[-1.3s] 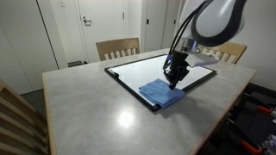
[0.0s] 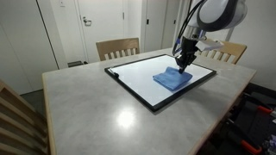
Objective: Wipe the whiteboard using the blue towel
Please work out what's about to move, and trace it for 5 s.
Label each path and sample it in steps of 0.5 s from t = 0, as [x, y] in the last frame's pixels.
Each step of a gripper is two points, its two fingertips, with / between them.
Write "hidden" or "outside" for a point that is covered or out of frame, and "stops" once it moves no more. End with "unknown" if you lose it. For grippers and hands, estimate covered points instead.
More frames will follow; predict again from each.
blue towel: [172, 78] [177, 78] [184, 77] [191, 75] [197, 72] [201, 69] [204, 67] [204, 66] [205, 67] [201, 64] [197, 60]
gripper: [181, 72]/[180, 72] [184, 72]/[184, 72] [190, 72]/[190, 72] [197, 71]/[197, 71] [203, 68]/[203, 68] [208, 64]/[208, 64] [211, 62]/[211, 62] [211, 61]/[211, 61] [211, 63]/[211, 63] [213, 63]/[212, 63] [208, 60]/[208, 60]

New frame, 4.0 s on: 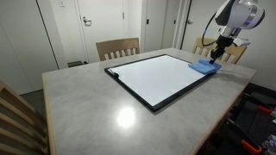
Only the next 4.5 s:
blue towel: [205, 67] [201, 64] [197, 60] [190, 54] [175, 52] [166, 58] [159, 65] [149, 72] [140, 75] [136, 75]
gripper: [211, 63]/[211, 63] [213, 63]/[212, 63] [208, 60]/[208, 60] [196, 45]/[196, 45] [179, 40]/[179, 40] [170, 47]/[170, 47] [162, 54]/[162, 54] [145, 66]/[145, 66] [133, 72]/[132, 72] [129, 74]/[128, 74]

